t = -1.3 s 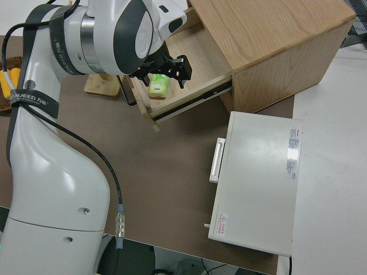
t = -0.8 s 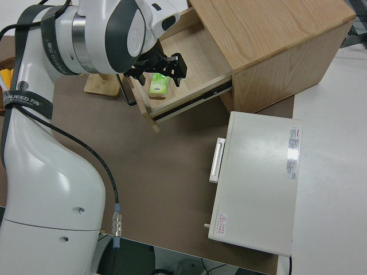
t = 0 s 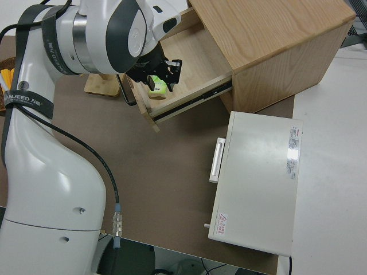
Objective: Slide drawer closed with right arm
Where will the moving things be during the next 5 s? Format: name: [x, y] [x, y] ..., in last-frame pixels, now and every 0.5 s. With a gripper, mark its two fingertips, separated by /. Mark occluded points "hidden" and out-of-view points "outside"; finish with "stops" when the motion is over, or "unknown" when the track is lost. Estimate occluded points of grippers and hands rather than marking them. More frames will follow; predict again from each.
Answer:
wooden drawer with black handle: [174, 66] [174, 66] [174, 66] [174, 66] [174, 66] [174, 66] [174, 66] [175, 66] [179, 64] [184, 62] [192, 58]
small green carton: [159, 85] [159, 85] [159, 85] [159, 85] [159, 85] [159, 85] [159, 85] [160, 85] [164, 83] [168, 81] [177, 77]
black robot gripper: [153, 90]/[171, 91] [147, 90]/[159, 91] [142, 90]/[146, 90] [112, 93]/[115, 92] [78, 96]/[81, 93] [80, 98]/[83, 96] [95, 100]/[98, 98] [108, 99]/[111, 98] [116, 95]/[120, 93] [125, 91]/[128, 89] [135, 87]/[139, 84]

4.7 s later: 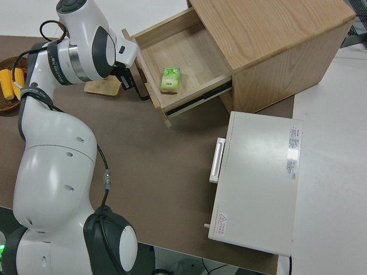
wooden drawer with black handle: [186, 61] [198, 56] [210, 50] [222, 44] [233, 39] [244, 34] [250, 31] stops
small green carton: [170, 80] [182, 74] [194, 69] [202, 65] hidden hidden hidden hidden hidden hidden hidden
black robot gripper: [128, 89]/[132, 87] [142, 85]/[146, 82] [155, 81]/[159, 78] [168, 78]/[172, 75] [182, 77]/[186, 74] [196, 75]/[200, 72] [204, 74]/[208, 72] [197, 75]/[201, 73] [166, 82]/[169, 80] [142, 88]/[145, 87] [145, 90]/[152, 89]

